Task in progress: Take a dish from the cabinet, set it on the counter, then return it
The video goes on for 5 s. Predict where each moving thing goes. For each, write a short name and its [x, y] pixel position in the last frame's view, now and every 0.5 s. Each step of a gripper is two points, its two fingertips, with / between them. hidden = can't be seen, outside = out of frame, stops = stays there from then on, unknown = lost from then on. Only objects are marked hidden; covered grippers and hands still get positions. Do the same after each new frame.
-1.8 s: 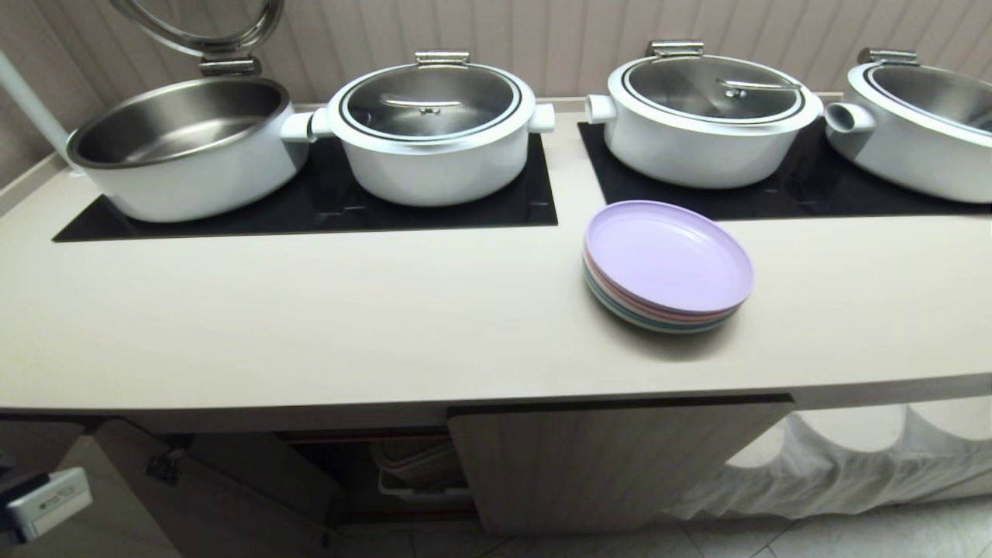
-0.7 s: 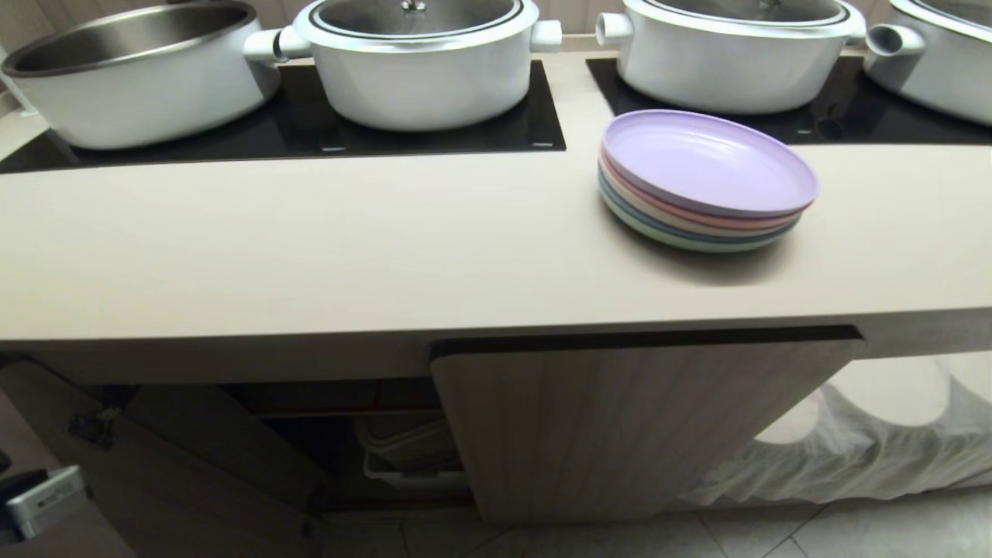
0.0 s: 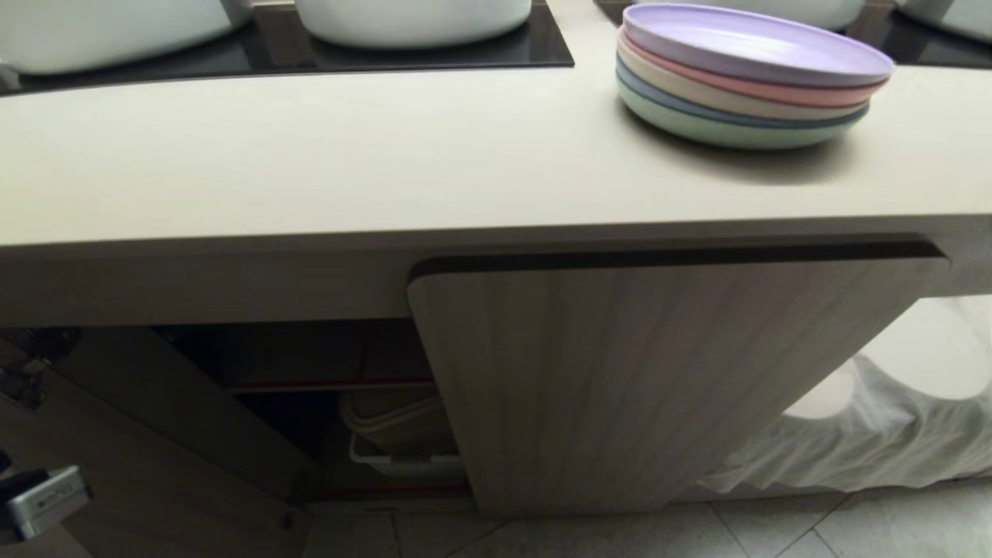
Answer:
white bowl: hidden hidden hidden hidden hidden [239, 553] [257, 528] [284, 490] [306, 451] [315, 416] [322, 393]
robot's left gripper: outside outside outside outside outside outside [222, 554]/[231, 548] [258, 522]/[265, 516] [268, 487]/[274, 480] [281, 451]/[287, 444] [287, 426]/[292, 420]

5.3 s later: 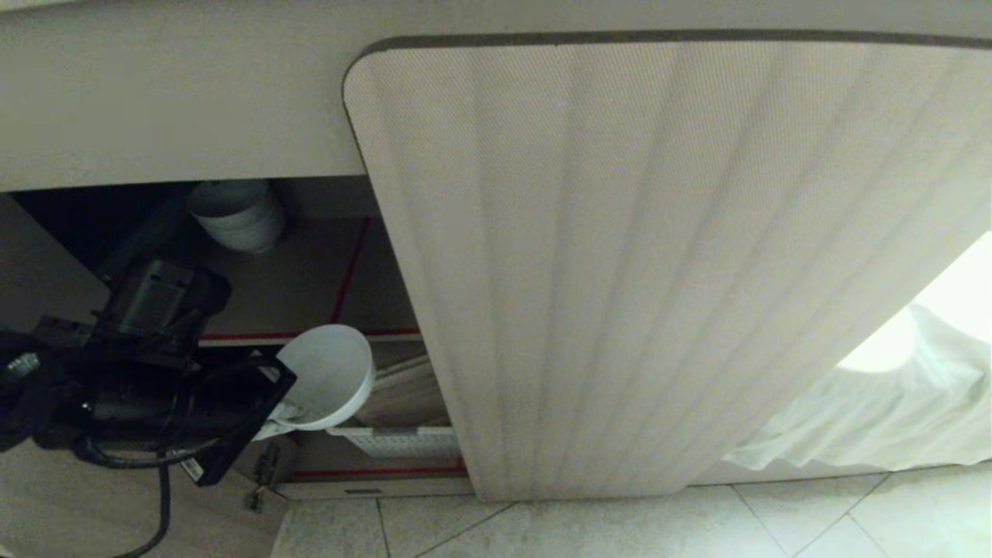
white bowl: [322, 377] [324, 360] [326, 346] [327, 335] [333, 328] [341, 321] [345, 319] [343, 312] [343, 304] [343, 296] [344, 288]
robot's left gripper: [288, 414]/[292, 407] [289, 397]/[293, 391] [290, 383]/[294, 377] [293, 373]/[297, 367] [298, 362]/[302, 356] [307, 355]/[311, 350] [316, 356]/[320, 351] [310, 346]/[314, 341] [314, 342]/[317, 337] [317, 333]/[320, 327] [318, 331]/[320, 325]

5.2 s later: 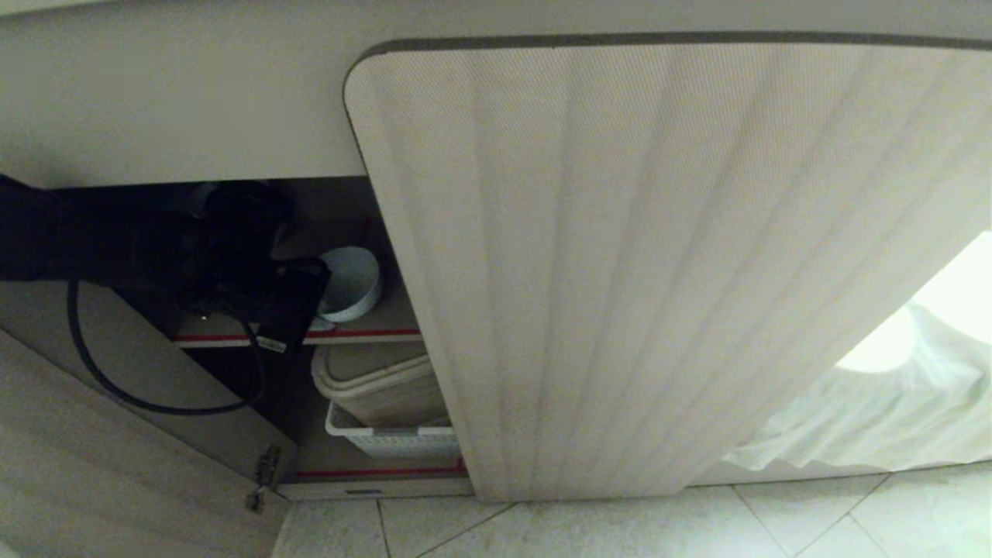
white bowl: [344, 285] [345, 281] [348, 278] [350, 277] [350, 276] [349, 279] [348, 282] [343, 286] [343, 310] [340, 313] [337, 317]
robot's left gripper: [320, 325]/[323, 319] [323, 320]/[325, 315] [324, 313]/[326, 307] [324, 312]/[326, 307] [323, 305]/[325, 300] [320, 314]/[323, 309] [320, 324]/[323, 319] [322, 335]/[325, 330] [317, 364]/[320, 359] [313, 368]/[317, 362] [310, 373]/[314, 367]

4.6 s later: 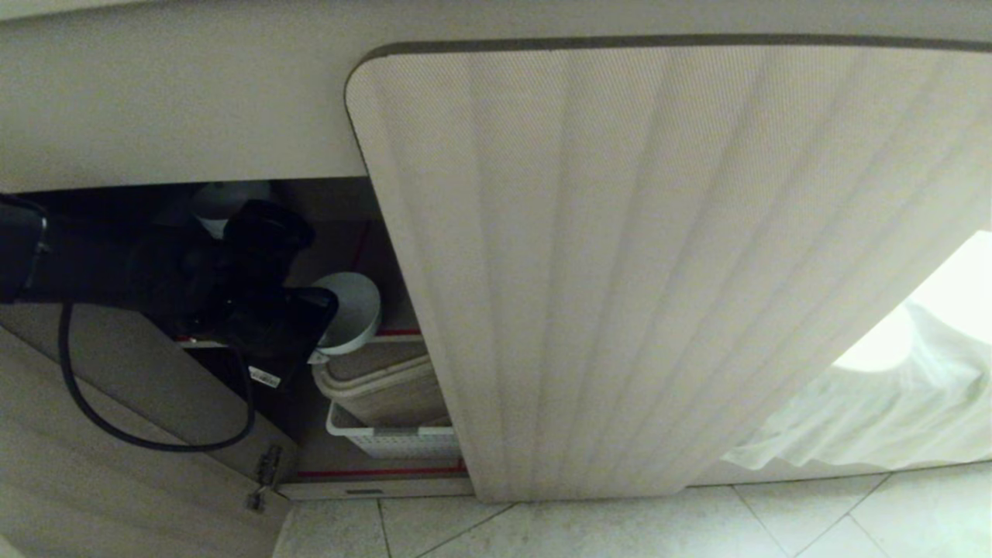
white bowl: [339, 313] [336, 317] [335, 307] [332, 290] [331, 282] [328, 277] [326, 274] stops
robot's left gripper: [313, 368]/[317, 362] [310, 374]/[313, 368] [308, 357]/[311, 352] [309, 338]/[312, 333] [306, 321]/[309, 315] [299, 313]/[302, 307] [301, 306]/[303, 300] [304, 310]/[307, 304] [311, 317]/[313, 311] [315, 318]/[317, 312] [319, 309]/[321, 303]

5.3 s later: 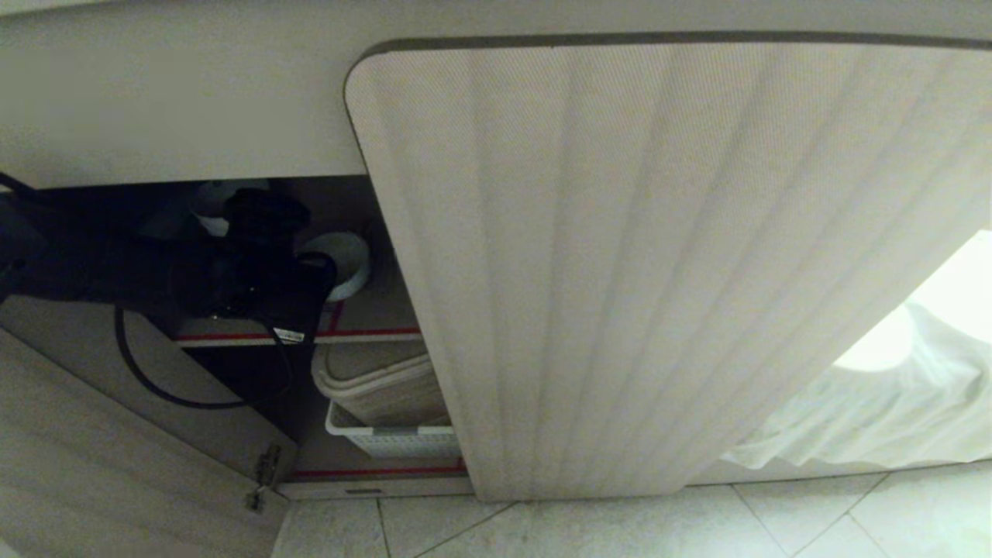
robot's left gripper: [318, 316]/[324, 294] [314, 320]/[326, 275] [309, 325]/[324, 271] [312, 330]/[330, 274] [310, 331]/[332, 275] [301, 335]/[329, 279] [298, 329]/[331, 272] [295, 322]/[336, 265] [287, 307]/[336, 254] [274, 312]/[330, 260] [254, 303]/[317, 256]

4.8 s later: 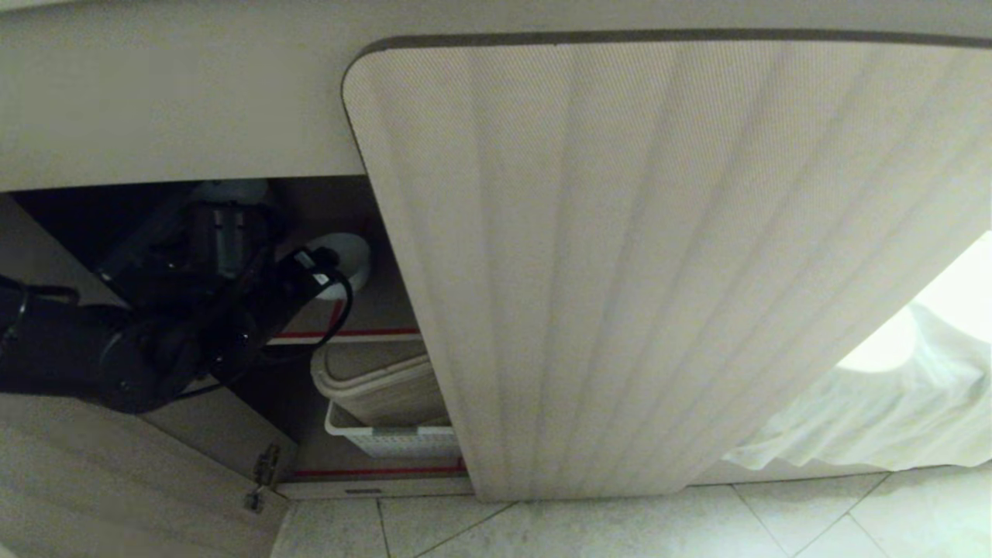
robot's left gripper: [261, 302]/[322, 254] [243, 308]/[308, 259] [243, 310]/[279, 286] [243, 322]/[245, 321] [220, 348]/[222, 347] [174, 408]/[177, 408] [105, 417]/[109, 416] [34, 444]/[38, 444] outside outside outside

